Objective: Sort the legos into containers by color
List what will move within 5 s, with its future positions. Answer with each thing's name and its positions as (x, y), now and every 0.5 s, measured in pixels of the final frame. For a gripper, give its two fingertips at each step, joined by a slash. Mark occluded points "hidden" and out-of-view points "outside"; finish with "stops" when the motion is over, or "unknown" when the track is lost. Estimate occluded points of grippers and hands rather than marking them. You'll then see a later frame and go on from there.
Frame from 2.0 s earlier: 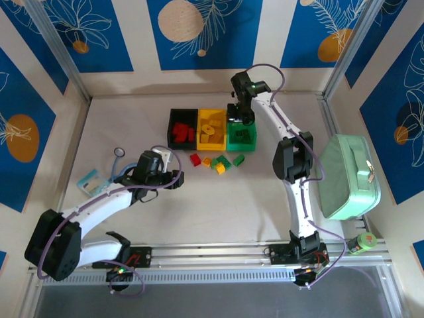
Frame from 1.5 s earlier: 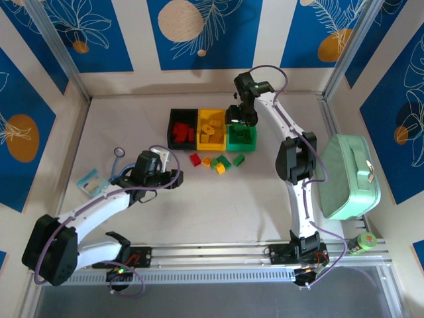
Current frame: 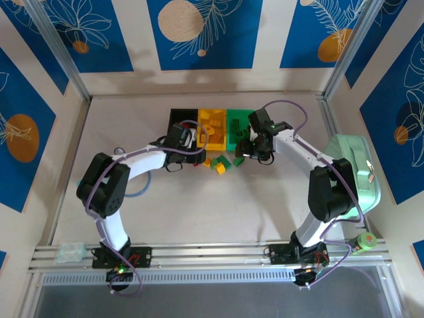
red lego brick: (195, 160) (195, 160) hidden hidden hidden hidden (189, 123) stops
robot's left gripper: (189, 155)/(203, 156) (188, 158)/(202, 158) (189, 159)/(195, 159) (180, 145)/(187, 145) (179, 130)/(185, 130) (178, 118)/(193, 117) (170, 134)/(185, 134) (164, 153)/(178, 152) (159, 164)/(173, 164) stops
robot's right gripper: (241, 155)/(255, 157) (242, 156)/(256, 158) (244, 159)/(258, 161) (245, 166)/(259, 168) (246, 167)/(259, 169) (245, 167)/(258, 169) (240, 167)/(253, 169) (229, 159)/(243, 158) (233, 160)/(246, 161) (239, 160)/(245, 162) (242, 158)/(248, 158)

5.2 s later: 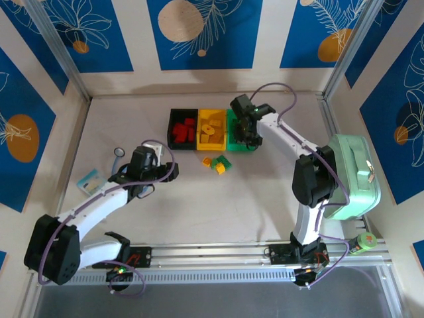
orange-yellow lego brick: (207, 162) (207, 162) (207, 162) (207, 162) (206, 162) (203, 162) (193, 170) (187, 174) hidden hidden hidden
robot's left gripper: (162, 167)/(176, 168) (164, 170)/(178, 170) (172, 170)/(186, 171) (190, 159)/(203, 160) (199, 156)/(211, 157) (199, 158)/(207, 159) (184, 164)/(194, 165) (180, 165)/(195, 166) (180, 173)/(194, 174) (186, 170)/(194, 171) (197, 146)/(204, 147)
robot's right gripper: (244, 142)/(250, 142) (241, 114)/(256, 115) (242, 141)/(257, 142) (246, 157)/(261, 159) (248, 166)/(262, 169) (249, 168)/(263, 171) (249, 169)/(262, 172) (248, 171)/(262, 174) (248, 171)/(261, 174) (248, 171)/(261, 174) (251, 175)/(264, 178)

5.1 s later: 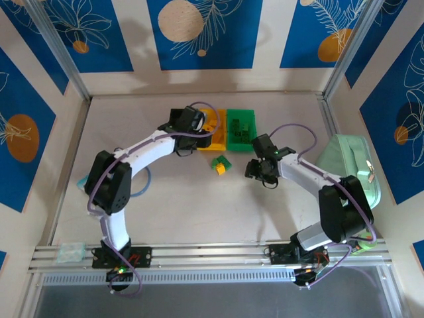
small green lego brick: (215, 163) (215, 163) (215, 163) (215, 163) (215, 163) (215, 164) hidden hidden hidden hidden (236, 123)
robot's left gripper: (201, 140)/(208, 140) (207, 122)/(221, 124) (195, 135)/(209, 137) (180, 163)/(194, 164) (170, 174)/(185, 175) (169, 176)/(184, 177) (169, 176)/(183, 177) (168, 176)/(183, 176) (169, 176)/(184, 176) (172, 175)/(186, 176) (180, 176)/(194, 178)
robot's right gripper: (252, 174)/(265, 177) (253, 172)/(266, 176) (246, 175)/(259, 177) (220, 167)/(233, 164) (210, 162)/(222, 158) (210, 165)/(221, 160) (209, 167)/(217, 163) (211, 165)/(217, 162) (231, 135)/(237, 134) (241, 111)/(249, 112) (239, 131)/(252, 131)

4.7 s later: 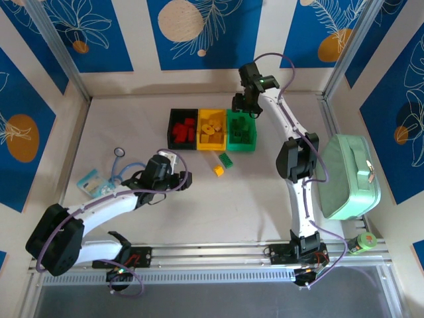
yellow lego brick: (219, 171) (219, 171) (219, 171) hidden (219, 171) hidden hidden hidden (208, 129) stops
robot's left gripper: (175, 175)/(189, 176) (187, 174)/(201, 177) (206, 165)/(219, 170) (212, 165)/(223, 170) (217, 167)/(221, 169) (215, 166)/(218, 168) (212, 140)/(215, 140) (204, 122)/(217, 124) (190, 135)/(204, 138) (175, 159)/(189, 161) (169, 162)/(183, 164)
robot's right gripper: (237, 110)/(251, 110) (243, 137)/(256, 138) (249, 149)/(262, 150) (256, 156)/(268, 158) (257, 159)/(269, 162) (257, 162)/(268, 165) (255, 166)/(267, 168) (250, 167)/(261, 170) (237, 167)/(250, 168) (222, 159)/(237, 156) (223, 164)/(233, 161)

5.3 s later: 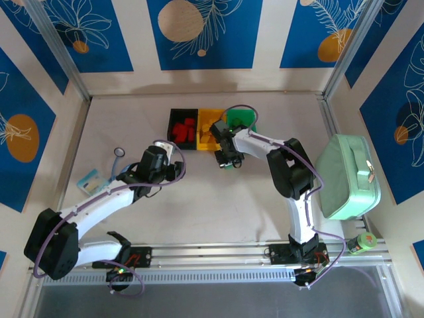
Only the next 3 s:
wide green lego brick: (227, 162) hidden hidden (243, 126) hidden (243, 126) (243, 126)
robot's left gripper: (168, 163)/(182, 165) (167, 162)/(181, 164) (164, 160)/(178, 162) (161, 164)/(176, 166) (159, 163)/(174, 165) (136, 161)/(157, 160) (113, 168)/(139, 166)
robot's right gripper: (225, 165)/(231, 163) (230, 156)/(236, 154) (240, 135)/(247, 135) (238, 119)/(252, 120) (240, 133)/(255, 133) (260, 138)/(277, 139) (279, 166)/(304, 169)

